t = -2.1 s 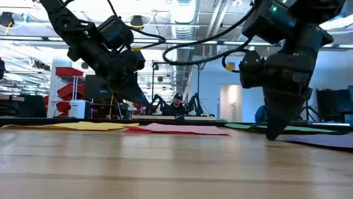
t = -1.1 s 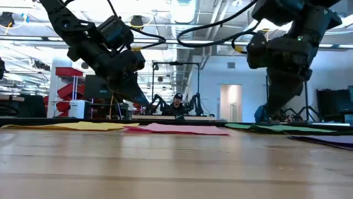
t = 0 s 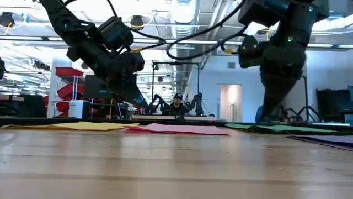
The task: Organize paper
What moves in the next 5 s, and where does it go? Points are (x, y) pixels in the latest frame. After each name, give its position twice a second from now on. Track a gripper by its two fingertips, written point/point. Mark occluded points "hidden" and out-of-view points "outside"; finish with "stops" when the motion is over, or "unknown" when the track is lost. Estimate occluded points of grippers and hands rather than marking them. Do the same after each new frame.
purple paper sheet: (334, 139) (334, 139) (333, 139) (328, 139) (326, 139) (326, 139) stops
left gripper: (147, 107)/(142, 107) (146, 104)/(139, 104) (156, 87)/(132, 86) (156, 81)/(131, 84) (153, 76)/(127, 85) (148, 76)/(121, 90) (145, 82)/(117, 92) (143, 86)/(115, 95) stops
right gripper: (261, 121)/(264, 120) (346, 102)/(351, 101) outside outside (338, 111)/(342, 109) (350, 148)/(352, 147) (350, 147)/(352, 146) (351, 146)/(352, 145) (351, 145)/(352, 144) (352, 154)/(352, 151) outside

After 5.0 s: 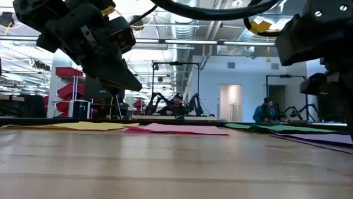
left gripper: (142, 88)/(114, 96) (141, 89)/(114, 96) (141, 90)/(113, 97) (141, 90)/(113, 97) (141, 90)/(113, 97) (143, 90)/(113, 96) (156, 61)/(121, 87) (149, 80)/(120, 98) (150, 92)/(121, 101) (149, 95)/(120, 102) (147, 99)/(118, 103)
right gripper: outside outside outside outside outside (351, 141)/(352, 138) (310, 130)/(316, 129) (276, 109)/(279, 109) (256, 117)/(261, 119) (250, 124)/(255, 126) (248, 125)/(252, 126)

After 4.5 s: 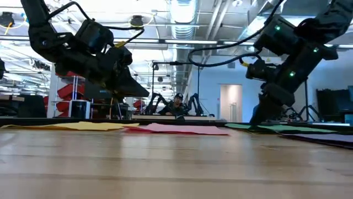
green paper sheet: (279, 128) (278, 128) (275, 128) (268, 126) (258, 123) (248, 119) (237, 115) (223, 122) (204, 144) (195, 157) (204, 154)
left gripper: (149, 95)/(120, 102) (147, 99)/(118, 103) (146, 101)/(117, 104) (146, 101)/(117, 104) (147, 99)/(118, 103) (150, 93)/(120, 100) (153, 87)/(122, 97) (155, 83)/(123, 95) (153, 82)/(122, 96) (151, 77)/(121, 95) (146, 68)/(119, 92)
right gripper: (250, 124)/(255, 126) (248, 125)/(252, 126) (245, 122)/(248, 124) (240, 116)/(243, 117) (229, 105)/(233, 107) (211, 91)/(215, 94) (193, 77)/(197, 80) (163, 67)/(191, 75) (116, 61)/(203, 83) (108, 72)/(210, 97) (160, 109)/(212, 122)

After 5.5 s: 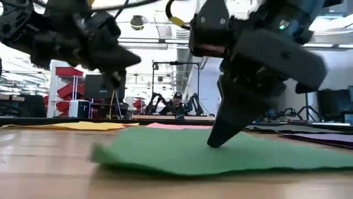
green paper sheet: (212, 151) (208, 156) (204, 161) (200, 166) (183, 163) (183, 164) (182, 169) stops
left gripper: (141, 60)/(117, 88) (141, 58)/(116, 88) (142, 56)/(115, 87) (143, 55)/(114, 87) (141, 44)/(115, 83) (142, 55)/(114, 86) (143, 68)/(109, 93) (141, 72)/(108, 95) (139, 75)/(107, 96) (138, 72)/(107, 94) (141, 45)/(114, 77)
right gripper: (211, 146)/(215, 147) (214, 144)/(218, 145) (217, 141)/(221, 142) (220, 139)/(224, 140) (195, 138)/(199, 140) (223, 133)/(226, 135) (232, 144)/(236, 146) (228, 143)/(232, 145) (224, 142)/(227, 144) (221, 135)/(224, 137) (224, 105)/(226, 107)

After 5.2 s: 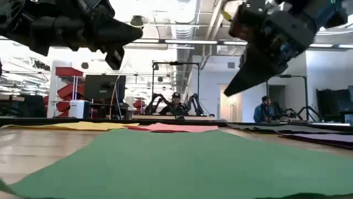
left gripper: (143, 34)/(117, 70) (133, 64)/(103, 79) (122, 84)/(96, 91) (128, 84)/(106, 87) (128, 84)/(110, 85) (126, 86)/(112, 86) (125, 88)/(114, 87) (128, 88)/(110, 88) (132, 86)/(101, 90) (131, 90)/(99, 92) (131, 90)/(99, 92)
right gripper: (225, 93)/(227, 96) (254, 109)/(256, 110) (247, 108)/(249, 109) (227, 123)/(230, 124) (223, 127)/(226, 129) (228, 119)/(230, 120) (233, 110)/(235, 111) (222, 114)/(224, 115) (201, 126)/(203, 127) (196, 117)/(199, 118) (195, 123)/(198, 124)

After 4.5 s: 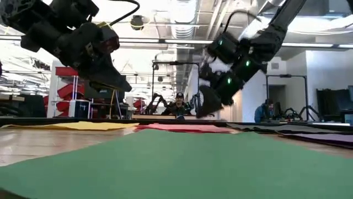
left gripper: (131, 90)/(99, 92) (131, 90)/(99, 92) (129, 92)/(97, 94) (128, 93)/(96, 94) (128, 93)/(95, 94) (125, 93)/(93, 95) (120, 101)/(92, 98) stops
right gripper: (196, 117)/(199, 118) (195, 123)/(198, 124) (193, 131)/(196, 133) (183, 120)/(185, 122) (169, 114)/(172, 116) (150, 125)/(152, 127) (148, 127)/(151, 128) (147, 127)/(150, 128) stops

